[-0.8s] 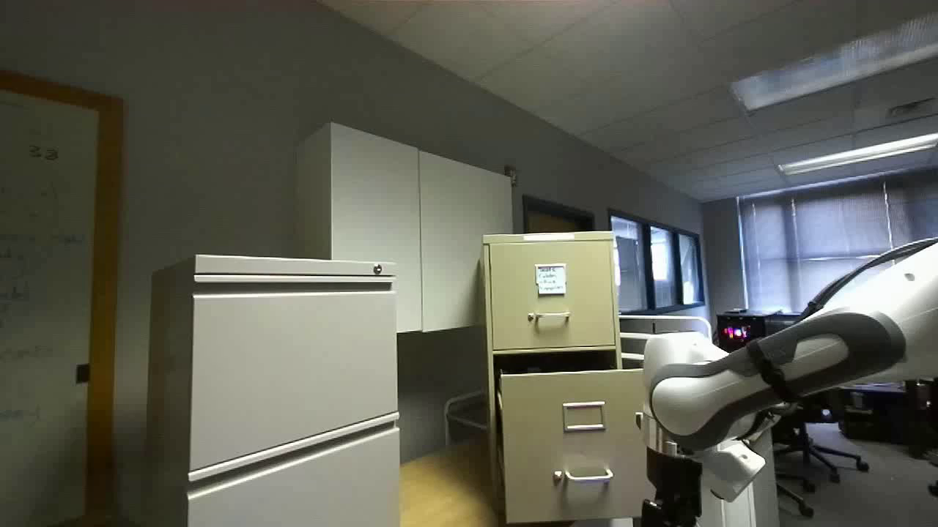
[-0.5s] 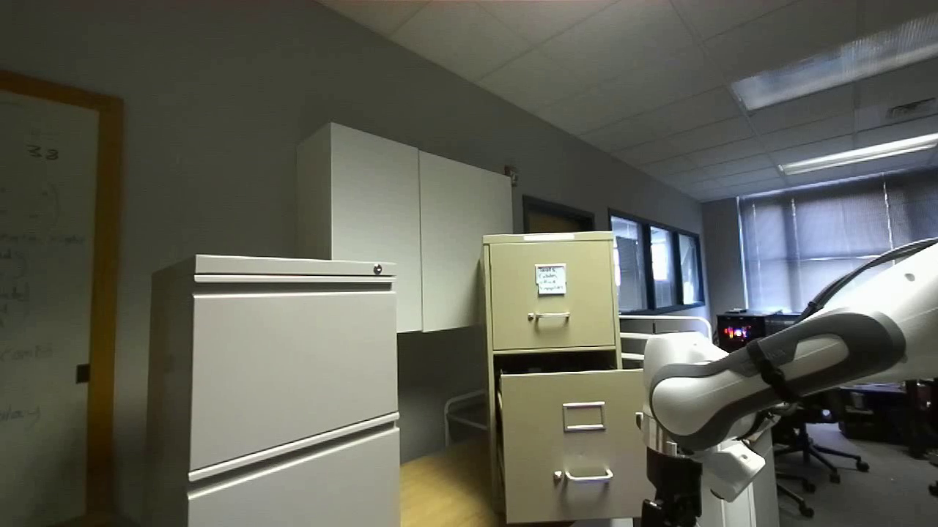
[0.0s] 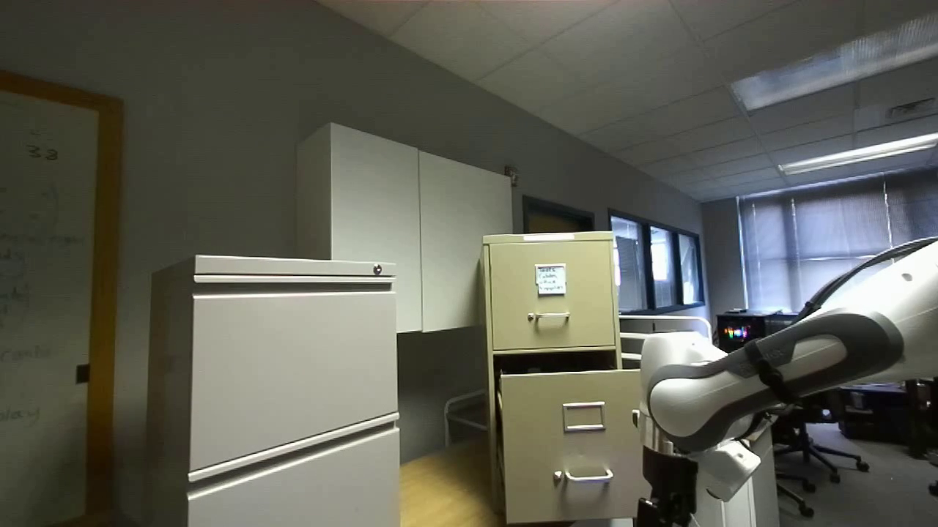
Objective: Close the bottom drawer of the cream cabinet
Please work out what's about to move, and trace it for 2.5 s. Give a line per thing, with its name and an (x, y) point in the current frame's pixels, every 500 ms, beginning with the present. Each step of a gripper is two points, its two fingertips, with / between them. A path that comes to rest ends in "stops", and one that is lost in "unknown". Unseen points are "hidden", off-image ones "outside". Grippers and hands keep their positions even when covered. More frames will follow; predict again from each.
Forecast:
gripper: outside (629, 516)/outside (576, 511)/(575, 522) (550, 488)/(551, 490) (533, 417)/(534, 419) (524, 392)/(524, 393)

